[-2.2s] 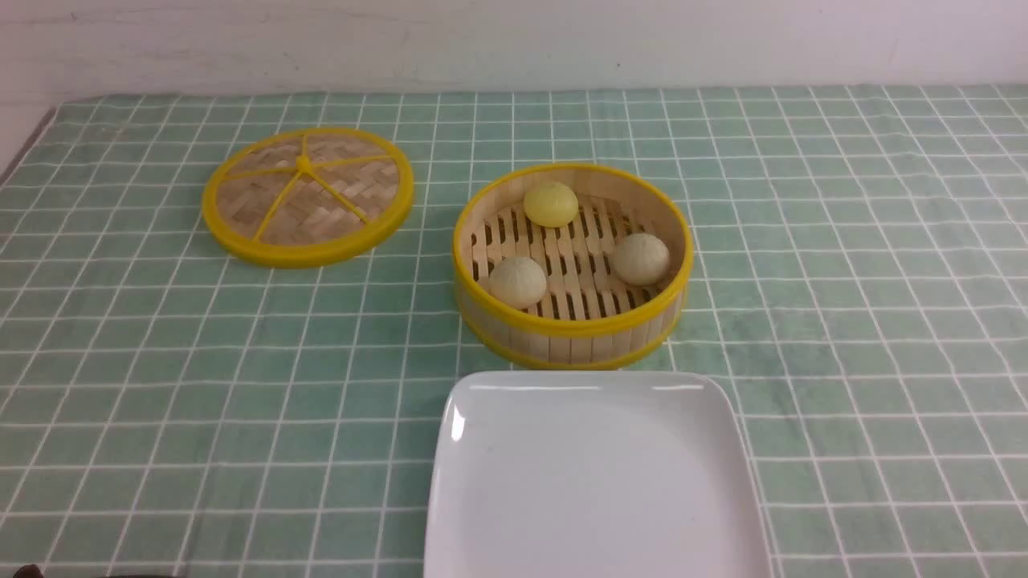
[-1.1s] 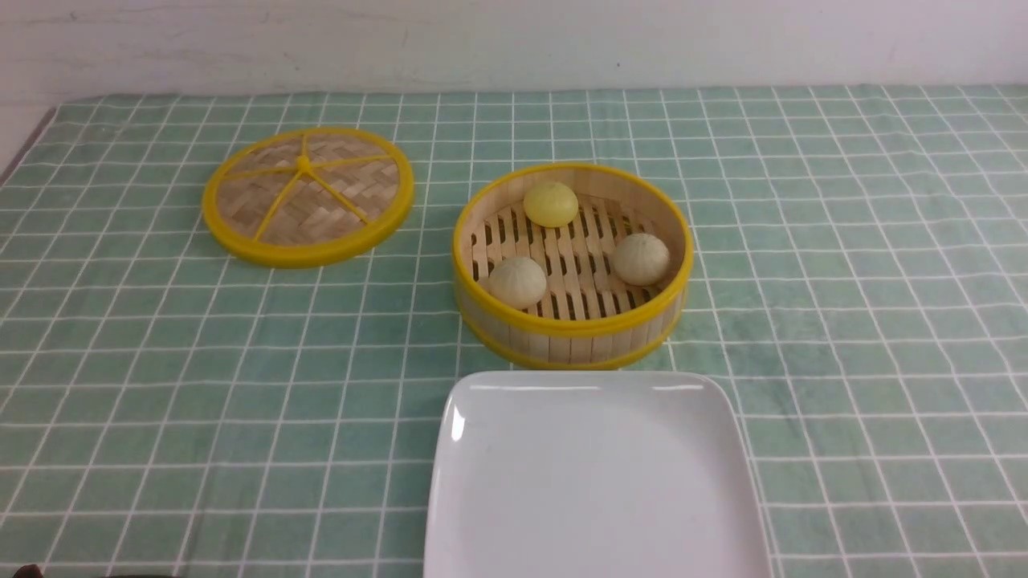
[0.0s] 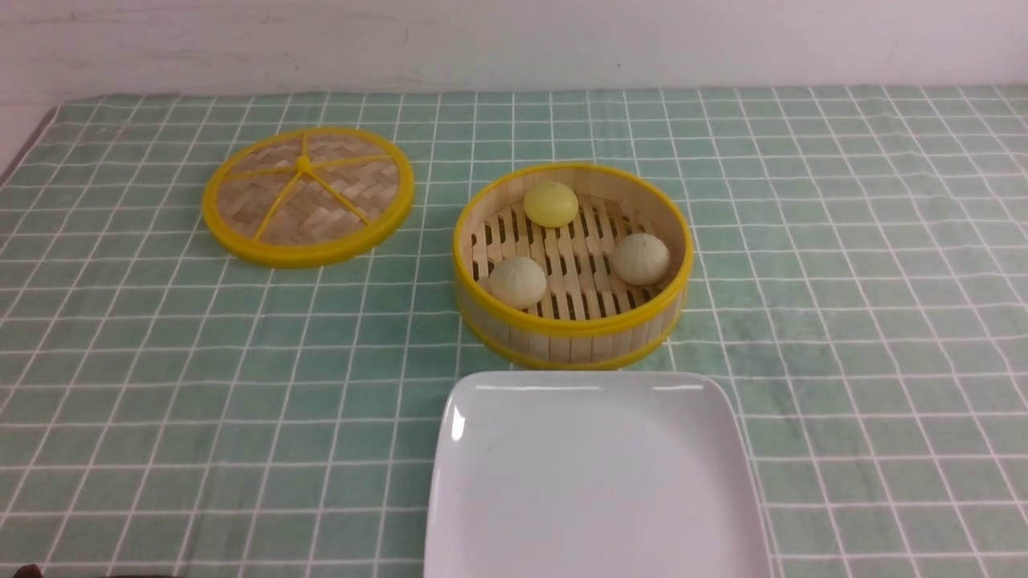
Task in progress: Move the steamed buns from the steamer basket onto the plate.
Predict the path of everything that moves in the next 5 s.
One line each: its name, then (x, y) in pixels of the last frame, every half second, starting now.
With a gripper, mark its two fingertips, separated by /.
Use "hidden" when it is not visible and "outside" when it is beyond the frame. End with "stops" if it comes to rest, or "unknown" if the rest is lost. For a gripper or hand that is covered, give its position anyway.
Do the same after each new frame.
robot's left gripper: outside outside outside outside outside (52, 458)/(112, 460) (158, 400)/(210, 411) (143, 373)/(197, 385) (146, 377)/(200, 391) (150, 383)/(205, 398) (148, 388)/(203, 404)
robot's right gripper: outside outside outside outside outside (930, 22)/(953, 21) (696, 37)/(717, 33) outside (725, 124)/(748, 118) (653, 231)/(679, 215) (647, 236)/(673, 218)

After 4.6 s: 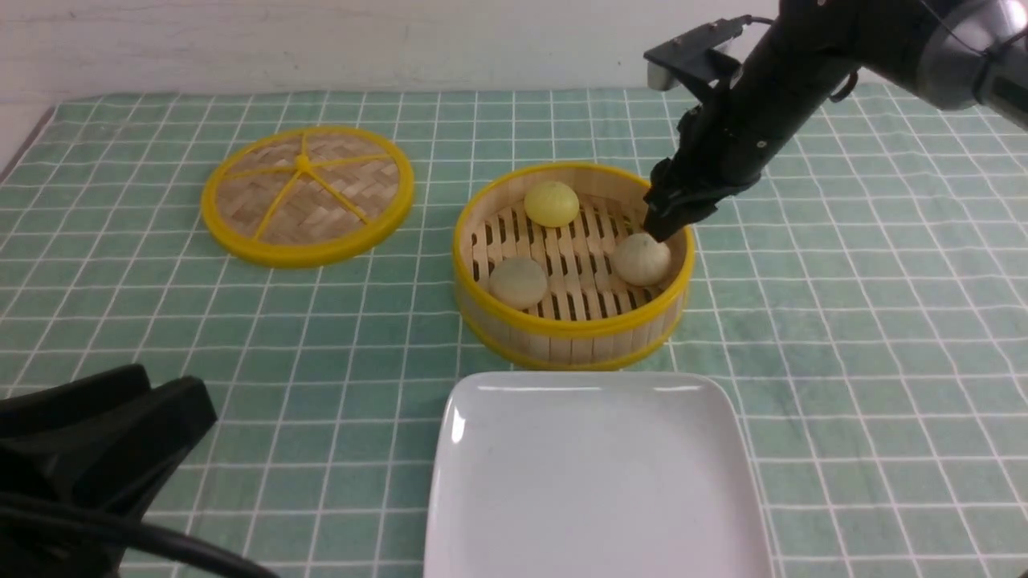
beige steamed bun: (641, 258) (640, 256) (638, 254) (646, 175) (669, 299) (692, 424) (666, 436) stops
robot's left gripper: (151, 383)/(205, 398) (148, 389)/(203, 404) (147, 390)/(202, 406) (142, 396)/(198, 413) (139, 394)/(196, 411) (146, 403)/(202, 421) (162, 421)/(216, 441) (161, 423)/(216, 443) (159, 428)/(213, 447) (211, 367)/(256, 374) (273, 226)/(307, 231)
robot's right gripper: (653, 232)/(679, 214) (646, 245)/(671, 228) (629, 270)/(650, 255) (650, 166)/(652, 165) (681, 67)/(683, 67) (693, 410)/(695, 409) (659, 433)/(661, 431) (645, 432)/(681, 388) (610, 193)/(643, 162) (601, 176)/(633, 147) (674, 32)/outside

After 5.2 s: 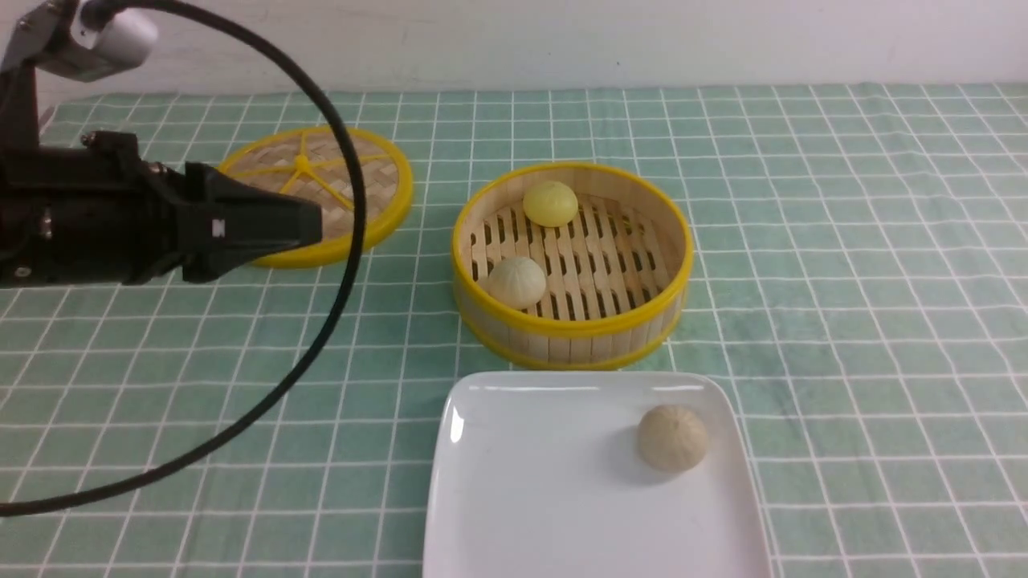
beige steamed bun: (517, 283) (517, 283) (517, 283) (517, 283) (517, 283) (517, 276) (508, 146) (569, 233) (583, 375) (582, 433) (575, 444)
robot's left gripper: (288, 220)/(319, 224) (309, 178)/(342, 181) (401, 200)/(439, 208) (482, 222)/(525, 238) (497, 256)/(537, 276) (520, 262)/(524, 265) (514, 128)/(516, 130) (577, 190)/(580, 191) (577, 360)/(580, 363) (593, 425)/(597, 428) (572, 411)/(603, 435)
robot's right gripper: outside outside (996, 54)/outside (968, 131)/(1017, 78) (969, 133)/(1018, 80) (968, 136)/(1017, 84) (966, 134)/(1014, 82) (969, 149)/(1016, 96) (960, 160)/(1004, 110) stops

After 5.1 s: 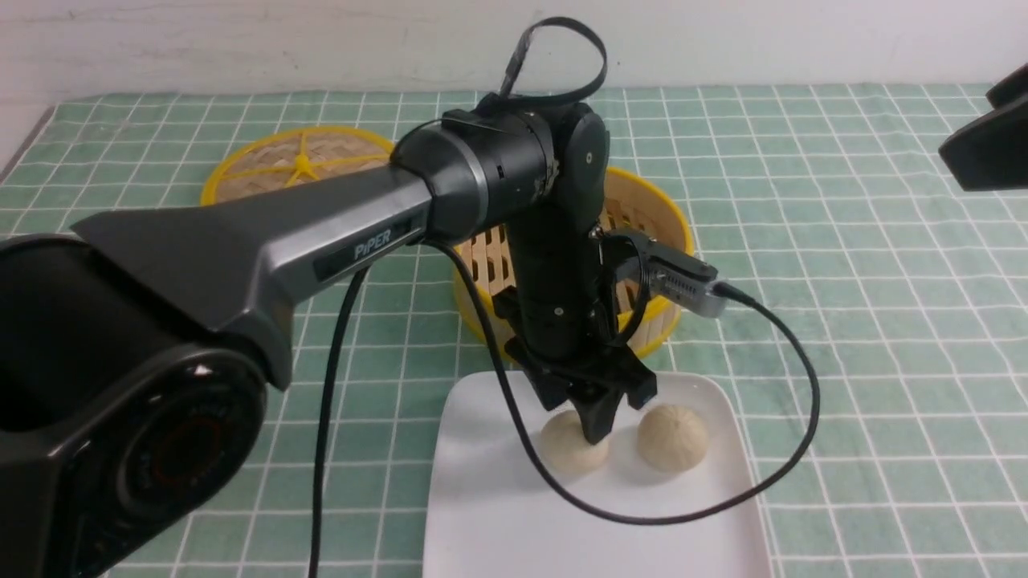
yellow steamed bun: hidden (551, 204) (551, 204) (551, 204) (551, 204) (551, 204) (551, 204) (551, 204) (550, 204) (548, 206) (543, 166)
robot's left gripper: (565, 408)/(603, 436) (627, 291)/(681, 318) (558, 96)/(620, 122) (531, 73)/(594, 97) (537, 86)/(594, 113) (545, 154)/(593, 180) (550, 167)/(592, 195) (544, 170)/(580, 192) (549, 186)/(576, 201) (552, 196)/(572, 208) (546, 199)/(548, 200)
robot's right gripper: (958, 161)/(1001, 111) (955, 161)/(998, 113) (954, 162)/(997, 113) (944, 165)/(986, 118) (897, 183)/(936, 139) (971, 152)/(1011, 102) (1024, 139)/outside stops

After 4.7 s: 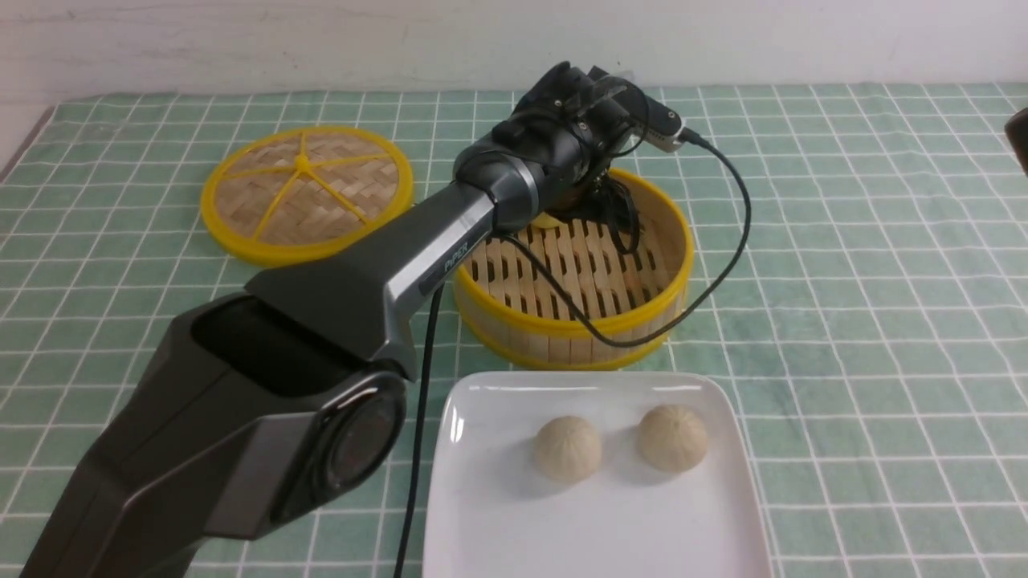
yellow steamed bun: (548, 206) (538, 132) (604, 37) (562, 183) (528, 294) (508, 352) (488, 409) (477, 450) (478, 459) stops
robot's left gripper: (558, 200)/(561, 201) (538, 141)/(540, 142) (604, 14)/(607, 14) (677, 85)/(682, 85) (485, 371)/(489, 373) (491, 408)/(495, 410) (488, 425)/(491, 427) (461, 423)/(494, 446) (480, 249)/(548, 284) outside outside
robot's right gripper: (1023, 140)/outside (1023, 140)/outside (1024, 141)/outside (1024, 141)/outside (1022, 142)/outside (1018, 143)/outside (1017, 144)/outside (1016, 144)/outside (1014, 140)/outside outside outside

